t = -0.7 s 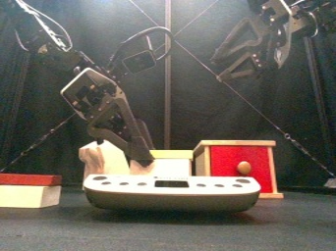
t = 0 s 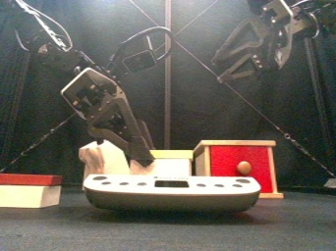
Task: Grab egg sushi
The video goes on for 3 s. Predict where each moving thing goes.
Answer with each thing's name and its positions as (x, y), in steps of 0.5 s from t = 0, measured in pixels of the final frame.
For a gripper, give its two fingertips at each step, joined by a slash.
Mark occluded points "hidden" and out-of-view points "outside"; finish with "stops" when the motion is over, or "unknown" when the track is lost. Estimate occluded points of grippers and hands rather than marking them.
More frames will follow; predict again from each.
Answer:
egg sushi with yellow top: (162, 164) (162, 164) (162, 164) (162, 164) (162, 163) (163, 158) (164, 150)
left gripper: (149, 165)/(154, 159) (146, 172)/(151, 163) (146, 173)/(151, 164) (146, 173)/(151, 165) (148, 173)/(150, 164) (149, 168)/(151, 159) (151, 160)/(152, 152)

